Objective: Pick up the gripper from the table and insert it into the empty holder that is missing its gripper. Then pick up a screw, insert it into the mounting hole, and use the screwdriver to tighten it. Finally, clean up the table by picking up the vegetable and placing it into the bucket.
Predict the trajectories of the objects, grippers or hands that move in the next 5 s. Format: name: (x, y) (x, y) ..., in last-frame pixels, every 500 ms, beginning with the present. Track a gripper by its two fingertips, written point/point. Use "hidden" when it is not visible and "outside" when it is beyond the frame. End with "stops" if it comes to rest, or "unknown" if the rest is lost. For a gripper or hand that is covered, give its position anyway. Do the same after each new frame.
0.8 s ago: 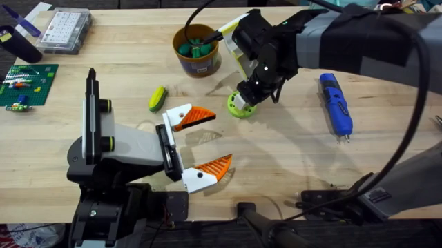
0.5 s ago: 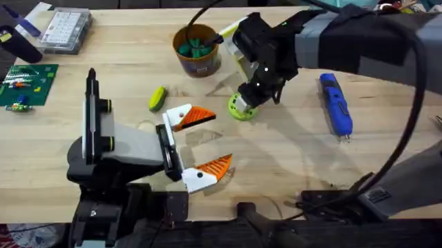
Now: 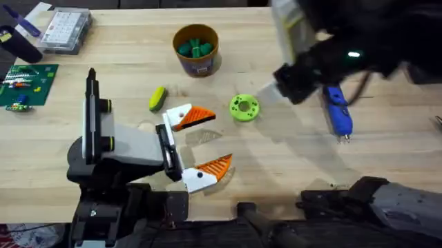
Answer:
robot's right gripper: (265, 92)/(276, 84) (277, 105)/(289, 98) (243, 115)/(253, 107) (227, 103)/(236, 96) (229, 105)/(238, 98) (229, 106)/(238, 99) (234, 103)/(234, 103) (236, 95)/(236, 95) (226, 55)/(226, 55) (207, 51)/(207, 51) (178, 83)/(178, 83)

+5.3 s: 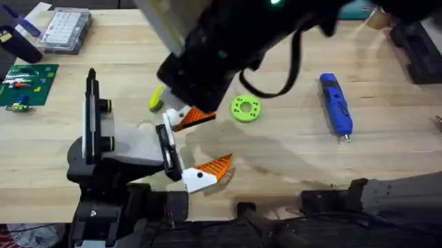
robot's right gripper: (173, 95)/(173, 95) (173, 103)/(173, 103) (177, 106)/(177, 106) (177, 107)/(177, 107) (176, 107)/(176, 107) (176, 108)/(176, 108) (177, 111)/(177, 111) (176, 110)/(176, 110) (178, 112)/(178, 112) stops

